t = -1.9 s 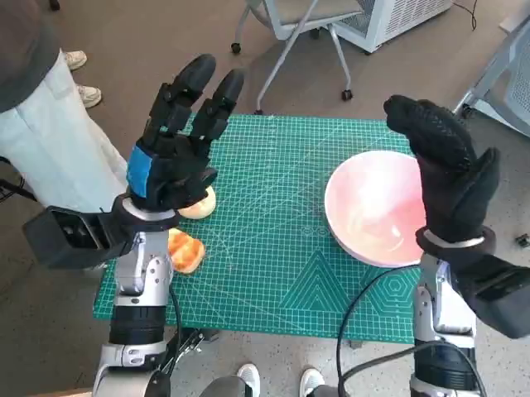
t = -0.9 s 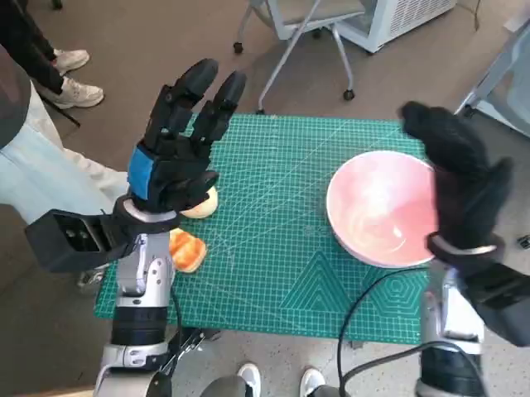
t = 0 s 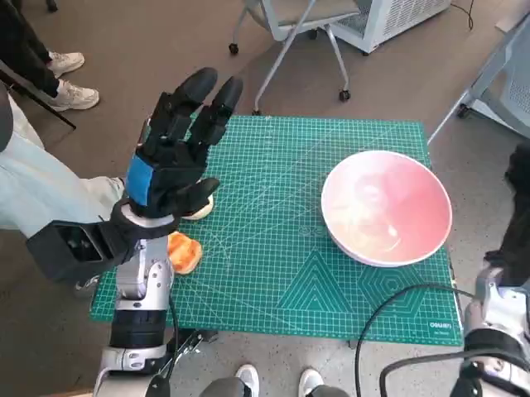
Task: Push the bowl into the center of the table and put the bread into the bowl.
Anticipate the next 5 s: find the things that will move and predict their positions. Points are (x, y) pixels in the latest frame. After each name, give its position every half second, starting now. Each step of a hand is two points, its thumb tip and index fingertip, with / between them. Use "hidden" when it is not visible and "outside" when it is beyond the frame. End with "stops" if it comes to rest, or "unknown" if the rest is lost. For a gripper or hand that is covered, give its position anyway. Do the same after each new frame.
pink bowl: (388, 208) (388, 208) (384, 205) (357, 200) (331, 197) (308, 197) (302, 198) (299, 199) stops
left robot hand: (217, 182)/(237, 80) (213, 183)/(231, 83) (208, 186)/(225, 87) (198, 190)/(214, 91) (187, 190)/(201, 94) (176, 192)/(184, 96) (180, 193)/(187, 99) (188, 193)/(196, 101) (200, 192)/(211, 99) (219, 187)/(237, 90) (236, 183)/(258, 79)
right robot hand: (528, 165)/(518, 151) (521, 181)/(487, 168) (495, 177)/(459, 167) (464, 162)/(428, 153) (440, 148)/(403, 139) (416, 140)/(378, 133) (420, 128)/(380, 119) (431, 115)/(389, 102) (441, 116)/(387, 95) (448, 139)/(368, 103) (438, 148)/(351, 108)

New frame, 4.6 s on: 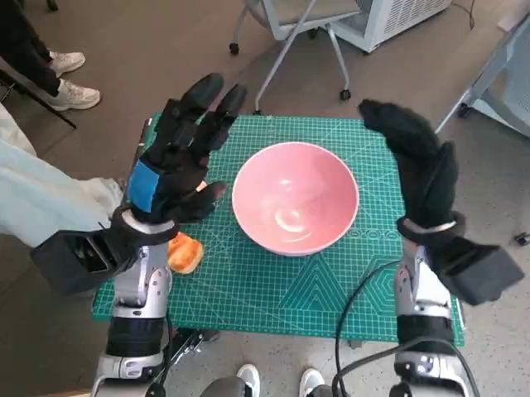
left robot hand: (223, 186)/(242, 88) (239, 183)/(263, 77) (234, 202)/(249, 98) (152, 229)/(175, 138) (124, 261)/(162, 178) (135, 276)/(176, 200) (149, 278)/(191, 212) (155, 277)/(199, 224) (157, 277)/(201, 237) (157, 274)/(197, 249) (157, 266)/(196, 241)
right robot hand: (449, 144)/(364, 105) (436, 149)/(348, 109) (431, 148)/(344, 108) (442, 151)/(355, 111) (432, 151)/(346, 115) (435, 146)/(346, 111) (437, 145)/(347, 111) (434, 147)/(344, 115) (433, 148)/(342, 118) stops

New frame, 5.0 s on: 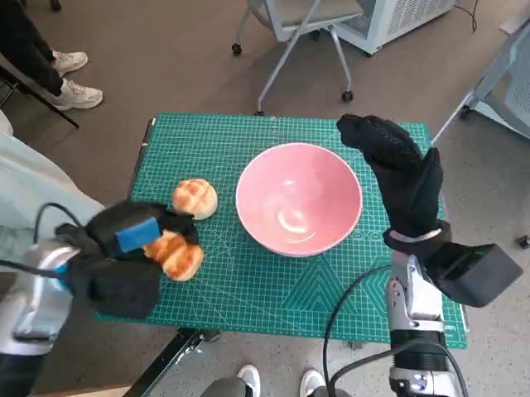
long striped bread: (171, 251) (185, 224) (229, 178) (285, 169) (298, 179) (291, 197) (293, 202) (294, 207) (295, 212) stops
left robot hand: (157, 266)/(196, 241) (173, 241)/(212, 208) (215, 199)/(258, 165) (270, 185)/(317, 160) (283, 195)/(325, 176) (280, 207)/(327, 178) (248, 201)/(295, 156) (217, 195)/(262, 134) (185, 189)/(229, 112) (181, 199)/(220, 127) (183, 212)/(224, 151)
right robot hand: (434, 150)/(342, 120) (437, 151)/(345, 121) (436, 151)/(345, 122) (441, 152)/(350, 122) (447, 160)/(356, 127) (455, 162)/(362, 126) (454, 161)/(362, 126) (452, 160)/(361, 126) (451, 160)/(361, 127) stops

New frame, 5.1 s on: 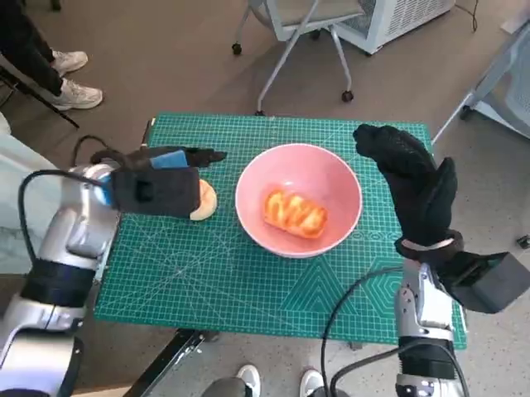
round bread bun: (194, 198) (194, 198) (194, 198) (192, 196) (191, 182) (205, 151) (239, 158) (268, 189) (272, 199) (282, 220) (295, 229)
left robot hand: (184, 214)/(225, 156) (192, 217)/(222, 163) (191, 218)/(218, 177) (187, 215)/(213, 176) (182, 201)/(212, 160) (186, 170)/(232, 138) (227, 180)/(269, 147) (256, 207)/(300, 180) (260, 217)/(312, 177) (261, 219)/(316, 166) (260, 209)/(306, 136)

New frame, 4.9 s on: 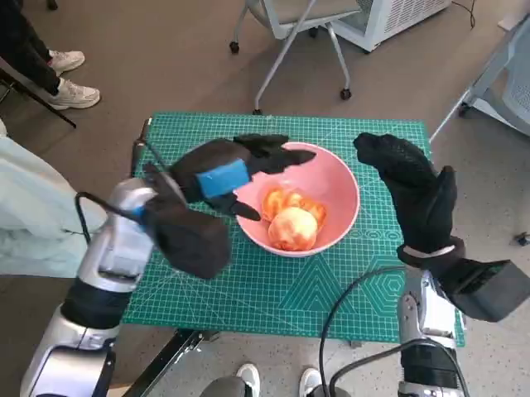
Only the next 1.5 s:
left robot hand: (259, 218)/(314, 155) (263, 175)/(275, 60) (243, 170)/(250, 55) (255, 186)/(262, 59)
right robot hand: (448, 168)/(359, 138) (472, 142)/(369, 108) (480, 122)/(373, 74) (487, 117)/(376, 70)

